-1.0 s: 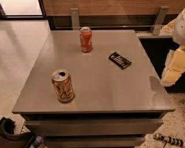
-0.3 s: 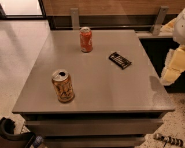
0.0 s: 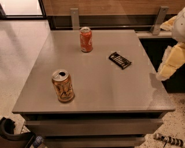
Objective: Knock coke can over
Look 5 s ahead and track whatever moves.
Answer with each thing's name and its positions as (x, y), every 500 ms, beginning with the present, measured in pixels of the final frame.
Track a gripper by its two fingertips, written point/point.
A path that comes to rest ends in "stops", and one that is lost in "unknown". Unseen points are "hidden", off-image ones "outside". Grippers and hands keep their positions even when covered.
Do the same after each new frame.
robot gripper: (159, 78)/(161, 27) (143, 58)/(156, 16) (128, 45)/(148, 15) (121, 43)/(142, 17) (117, 44)/(138, 18) (106, 43)/(124, 21) (95, 43)/(110, 24) (89, 44)/(104, 26) (85, 46)/(99, 29) (81, 46)/(93, 33) (81, 43)/(87, 36)

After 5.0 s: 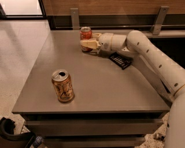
red coke can: (86, 40) (86, 39) (86, 39) (87, 36) (90, 31) (90, 32) (91, 35) (90, 39) (86, 45) (83, 49) (83, 49)
robot gripper: (81, 43)/(87, 36) (81, 43)/(87, 36) (81, 42)/(86, 36) (82, 40)/(87, 33) (85, 36)/(89, 29) (86, 37)/(89, 30) (87, 40)/(90, 33) (87, 45)/(90, 37) (84, 51)/(87, 44) (82, 55)/(84, 47) (81, 56)/(84, 47)

